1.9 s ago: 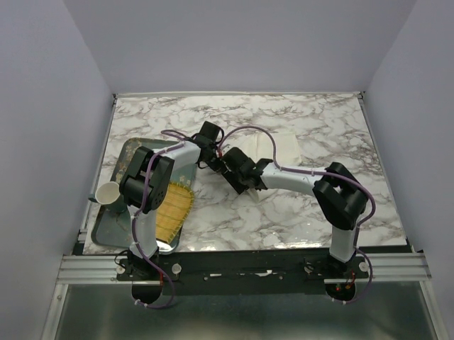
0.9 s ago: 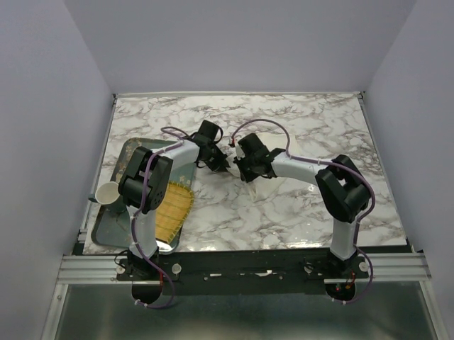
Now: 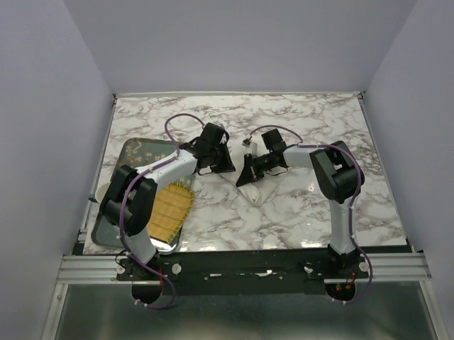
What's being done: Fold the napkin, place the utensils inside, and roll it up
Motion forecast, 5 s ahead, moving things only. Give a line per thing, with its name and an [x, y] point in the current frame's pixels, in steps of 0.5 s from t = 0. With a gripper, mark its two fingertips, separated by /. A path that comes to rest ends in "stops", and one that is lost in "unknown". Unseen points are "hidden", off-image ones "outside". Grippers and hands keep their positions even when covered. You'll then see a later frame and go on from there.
white cloth napkin: [255, 172] [255, 172] [257, 172] [259, 171] [261, 169] [263, 165] stops
robot's right gripper: [237, 186]/[237, 186] [237, 186]/[237, 186] [238, 186]/[238, 186] [239, 185]/[239, 185] [244, 180]/[248, 180] [251, 197]/[262, 191] [260, 194]/[265, 191] [264, 190]/[266, 189] [264, 188]/[269, 186] [249, 171]/[252, 170] [247, 178]/[249, 176]

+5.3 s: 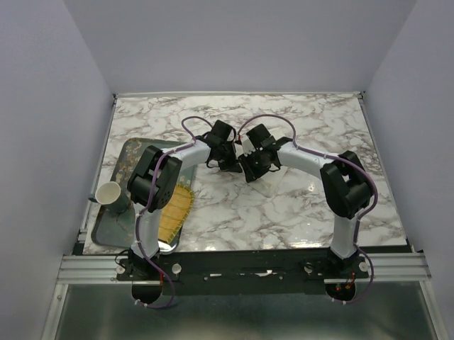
white cloth napkin: [262, 164] [261, 163] [261, 162] [261, 160] [260, 159] [259, 161] [256, 163] [253, 163] stops
robot's left gripper: [240, 171]/[240, 171] [240, 171]/[240, 171] [240, 171]/[240, 171] [239, 170]/[239, 170] [239, 170]/[239, 170] [238, 167]/[238, 167] [230, 165]/[231, 165] [223, 156]/[223, 156] [212, 159]/[212, 159] [218, 155]/[218, 155] [218, 157]/[218, 157]
robot's right gripper: [247, 181]/[252, 177] [246, 181]/[255, 175] [242, 178]/[252, 170] [245, 181]/[249, 178] [244, 184]/[252, 177] [243, 182]/[245, 179] [237, 180]/[239, 178] [234, 178]/[235, 178] stops

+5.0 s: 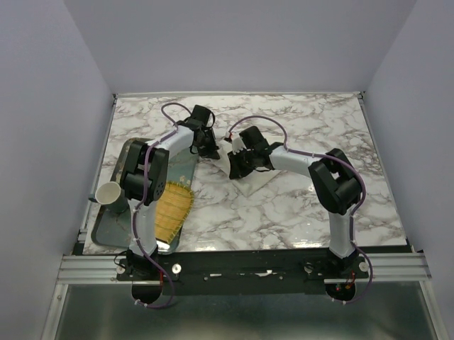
white cloth napkin: [250, 164] [248, 167] [249, 169] [249, 170] [252, 171] [256, 173] [257, 171] [256, 171] [255, 170] [251, 171] [246, 173]
robot's left gripper: [219, 157]/[219, 157] [206, 168]/[219, 165] [220, 176]/[229, 172] [218, 176]/[227, 171] [223, 172]/[224, 171] [227, 171]/[227, 171] [228, 173]/[228, 173] [229, 175]/[229, 175] [229, 176]/[229, 176] [221, 175]/[226, 172] [209, 181]/[225, 174]
robot's right gripper: [231, 179]/[232, 178] [229, 180]/[229, 180] [232, 183]/[232, 183] [233, 184]/[233, 184] [233, 184]/[233, 184] [235, 185]/[237, 184] [234, 194]/[245, 188] [236, 188]/[245, 183] [238, 185]/[241, 184] [232, 185]/[232, 185] [233, 188]/[233, 188]

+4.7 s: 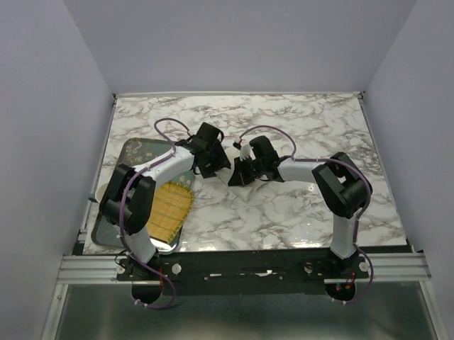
white cloth napkin: [247, 171] [245, 174] [246, 175] [249, 176] [253, 176] [255, 176] [255, 176] [255, 175] [254, 173] [248, 172] [248, 174]
robot's left gripper: [216, 174]/[229, 167] [210, 185]/[226, 179] [217, 182]/[230, 176] [228, 176]/[229, 176] [228, 177]/[230, 176] [228, 178]/[230, 176] [228, 178]/[230, 176] [228, 178]/[230, 177] [228, 177]/[230, 176] [212, 176]/[225, 170] [211, 182]/[227, 175]
robot's right gripper: [230, 185]/[230, 185] [234, 190]/[234, 190] [235, 192]/[235, 192] [237, 190]/[237, 190] [238, 188]/[241, 188] [236, 185]/[241, 182] [234, 189]/[241, 185] [234, 194]/[243, 188] [240, 189]/[240, 189] [233, 186]/[233, 186] [234, 187]/[234, 187]

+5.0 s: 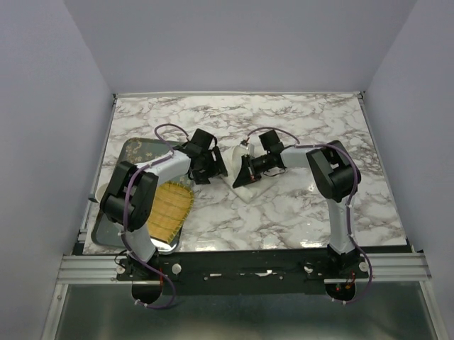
robot's left gripper: [211, 182]/[227, 175] [220, 177]/[233, 169] [228, 173]/[228, 173] [229, 174]/[229, 174] [230, 175]/[230, 175] [230, 175]/[230, 175] [229, 175]/[229, 175] [224, 174]/[226, 173] [206, 175]/[224, 168] [214, 180]/[229, 174] [225, 173]/[230, 171]

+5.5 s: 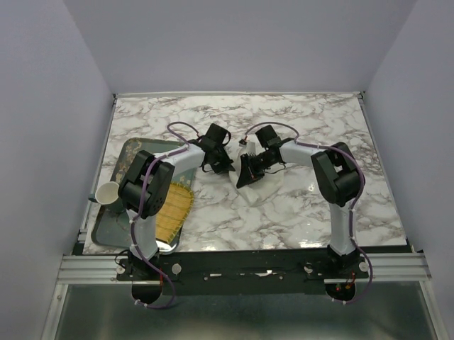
robot's left gripper: [231, 171]/[231, 171] [231, 173]/[231, 173] [231, 174]/[231, 174] [230, 174]/[230, 174] [230, 175]/[230, 175] [226, 175]/[227, 174] [207, 178]/[222, 171] [214, 180]/[227, 174] [218, 178]/[228, 173] [221, 174]/[231, 169] [224, 173]/[233, 168]
robot's right gripper: [239, 186]/[240, 186] [236, 183]/[244, 179] [235, 189]/[245, 183] [233, 188]/[243, 182] [232, 190]/[241, 185] [234, 186]/[235, 186] [230, 185]/[230, 185] [232, 187]/[232, 187] [234, 186]/[235, 186] [243, 177]/[249, 176] [238, 177]/[246, 172]

